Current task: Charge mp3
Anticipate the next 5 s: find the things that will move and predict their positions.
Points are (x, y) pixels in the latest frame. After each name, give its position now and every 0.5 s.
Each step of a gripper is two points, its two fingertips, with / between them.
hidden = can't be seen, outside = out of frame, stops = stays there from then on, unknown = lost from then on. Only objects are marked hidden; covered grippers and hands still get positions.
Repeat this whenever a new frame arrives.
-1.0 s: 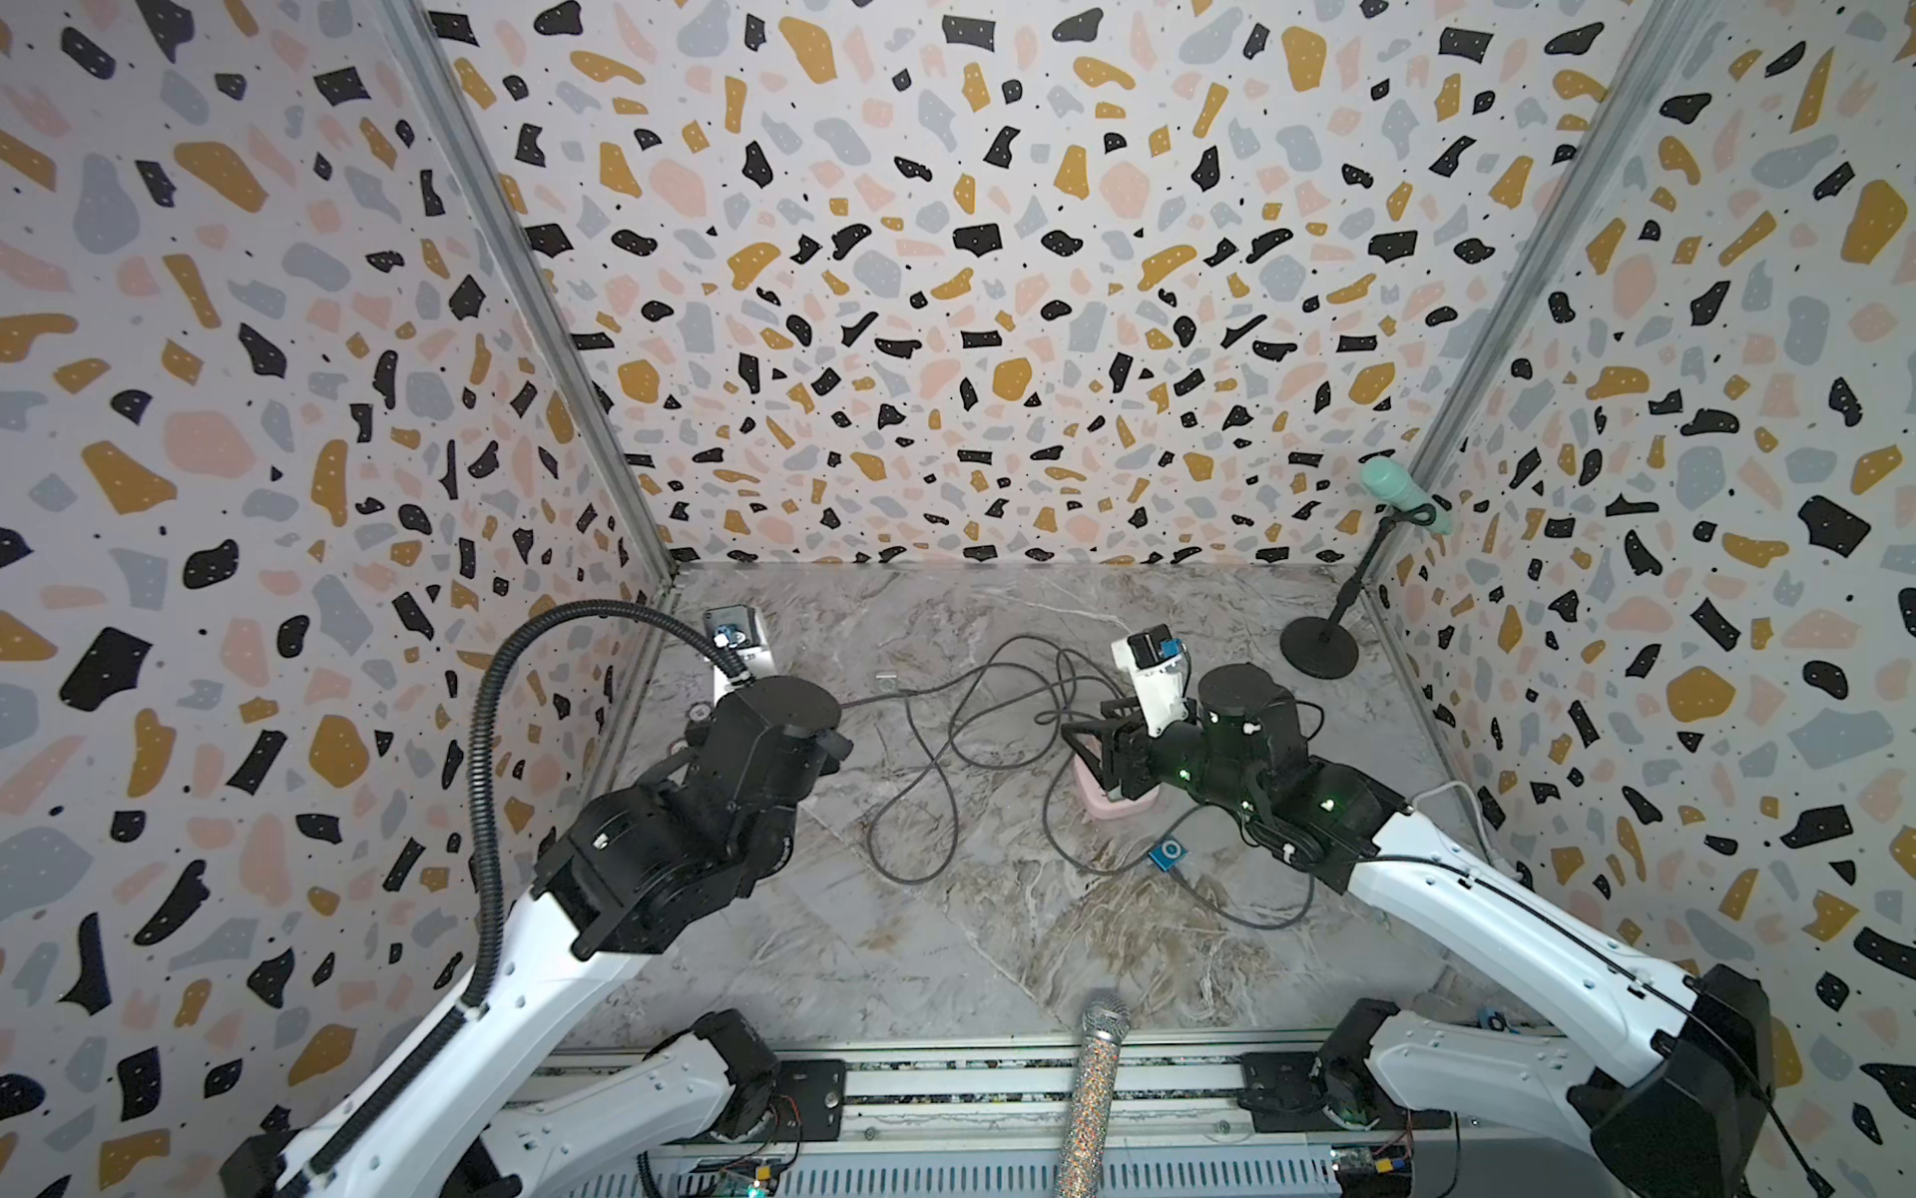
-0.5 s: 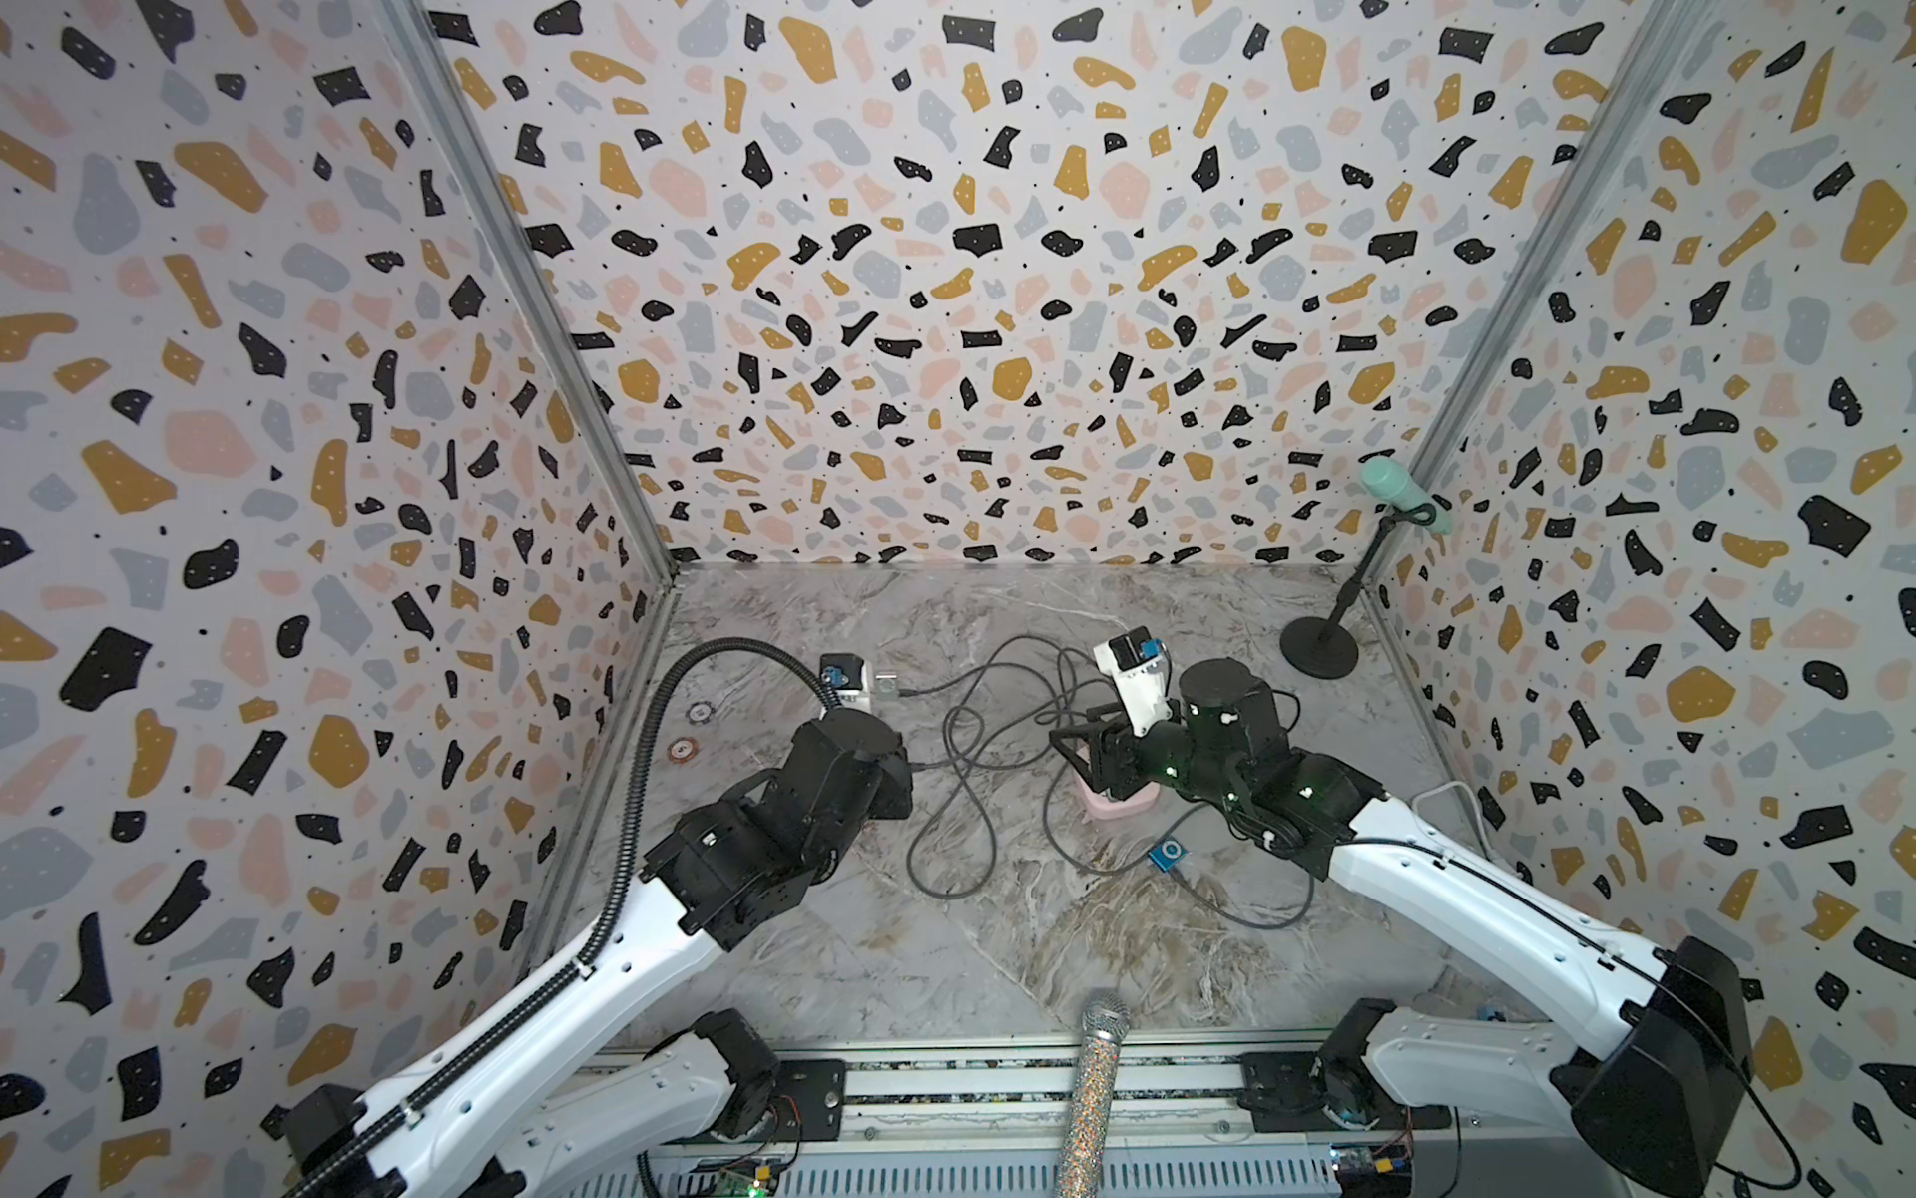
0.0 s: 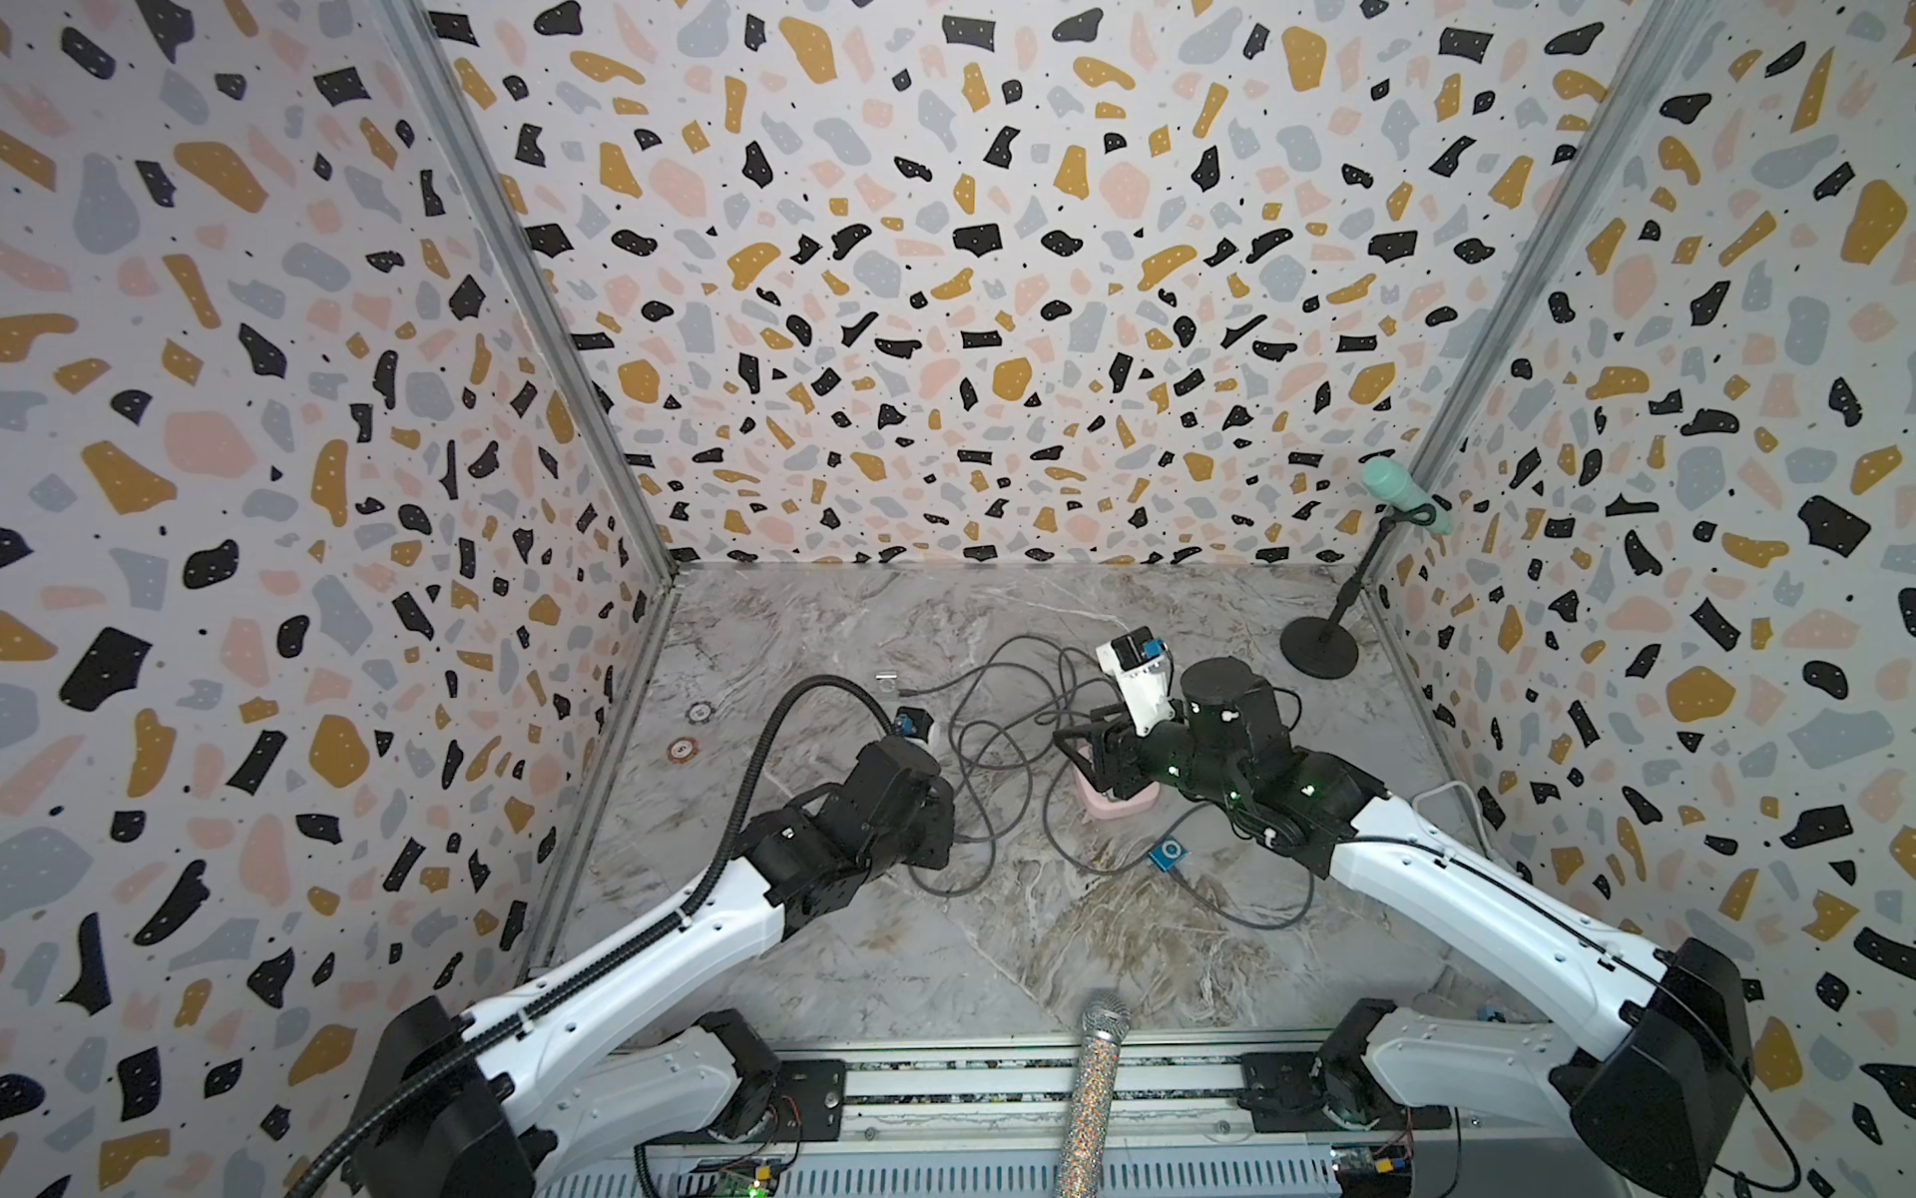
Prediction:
grey charging cable: (997, 761) (1008, 764) (1006, 764) (999, 764) (973, 759) stops
left gripper: (925, 830)/(940, 830) (947, 874)/(962, 877) (949, 880)/(964, 883) (930, 876)/(945, 879) (868, 872)/(885, 875) (834, 865)/(852, 868) (820, 845)/(850, 848) (812, 813)/(850, 816) (811, 764)/(858, 767) (817, 703)/(867, 706) (804, 639)/(857, 640)
right gripper: (1054, 740)/(1087, 719) (1051, 745)/(1084, 724) (1054, 746)/(1087, 725) (1054, 748)/(1087, 725) (1052, 749)/(1085, 727) (1051, 749)/(1084, 728) (1055, 749)/(1088, 729) (1058, 751)/(1091, 730) (1073, 741)/(1105, 721) (1098, 721)/(1128, 703) (1210, 666)/(1237, 656)

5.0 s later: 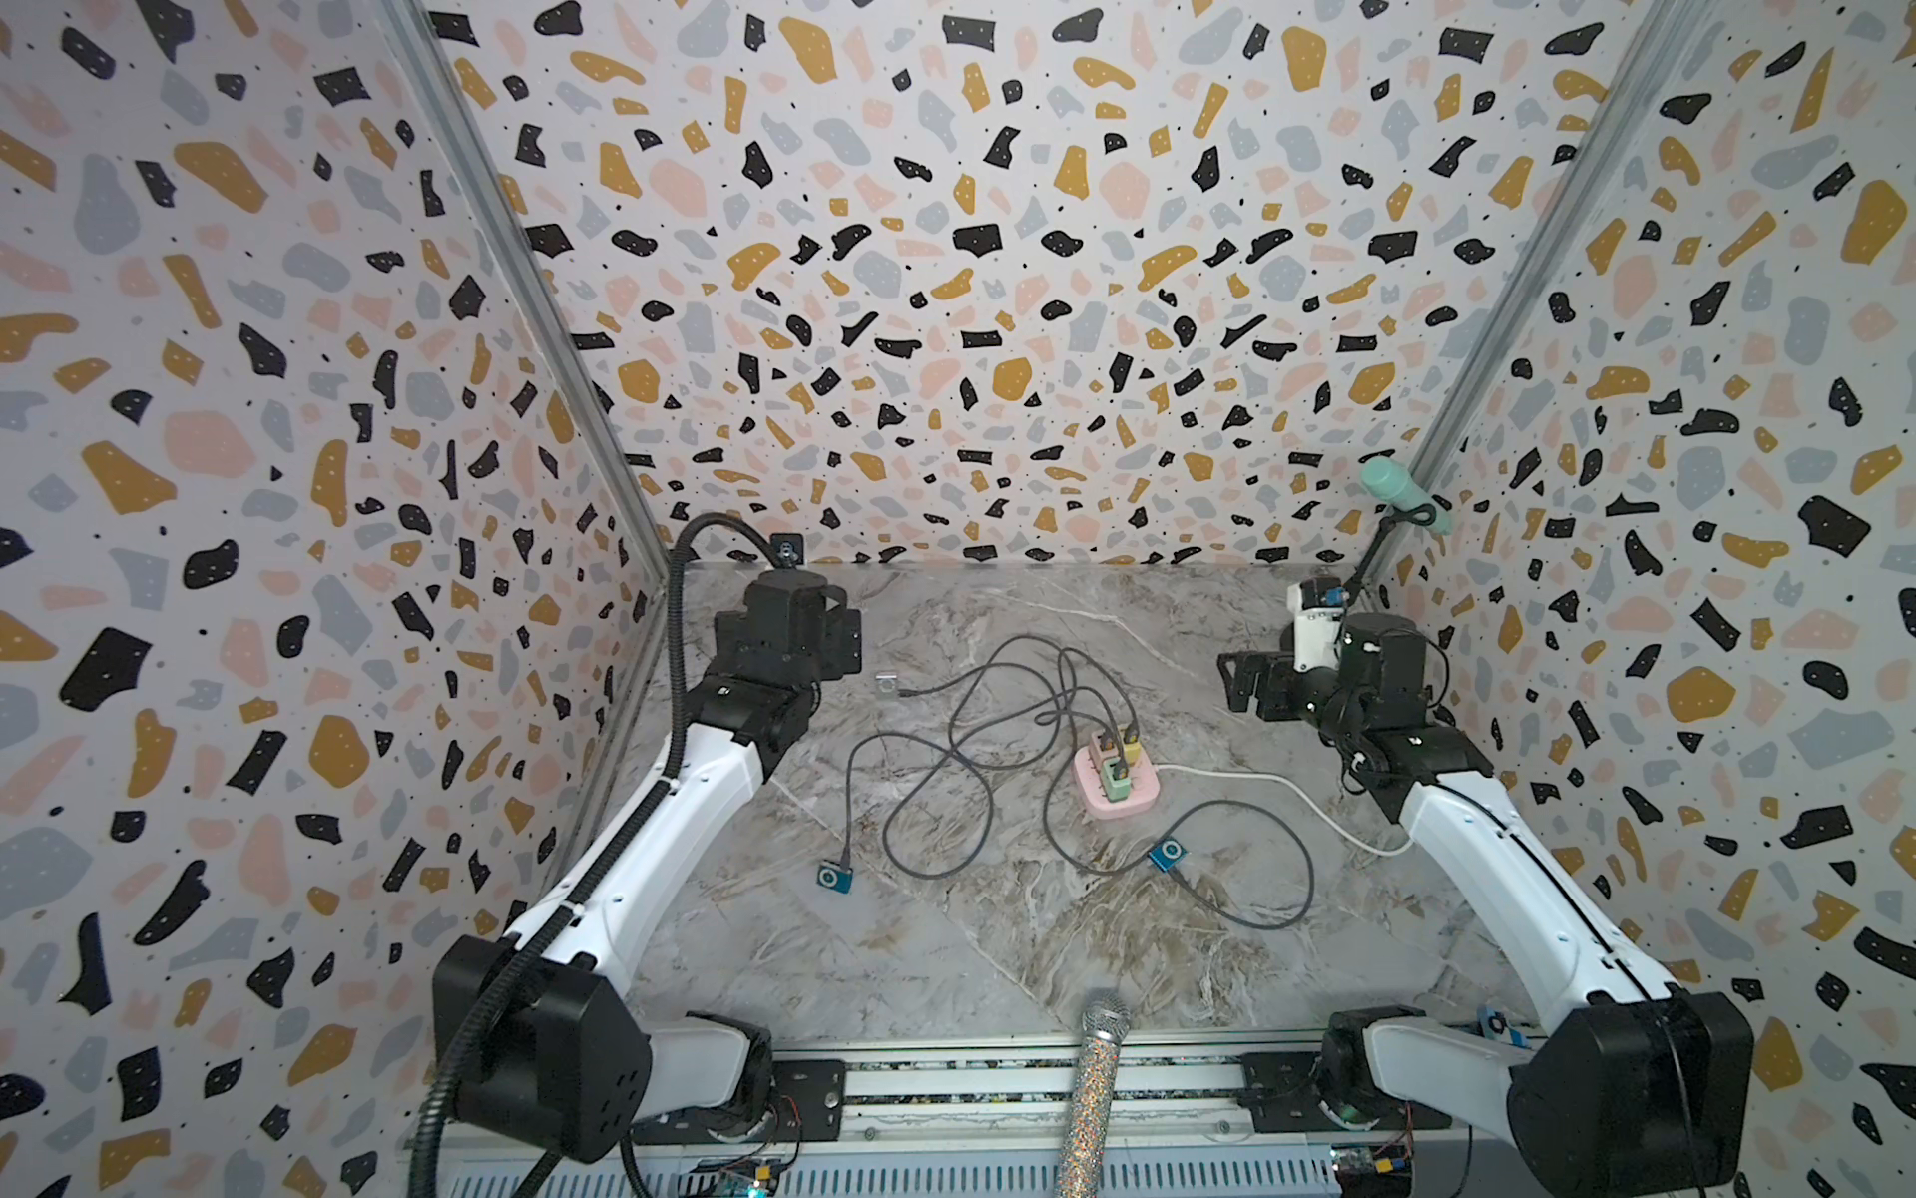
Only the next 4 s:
left gripper: (802, 635)/(856, 635) (730, 647)/(781, 644) (729, 680)/(784, 675) (728, 710)/(786, 702) (729, 735)/(791, 727) (735, 742)/(796, 736) stops
right gripper: (1218, 662)/(1245, 653) (1254, 698)/(1281, 695) (1250, 712)/(1287, 713) (1249, 721)/(1296, 726) (1234, 733)/(1285, 739) stops

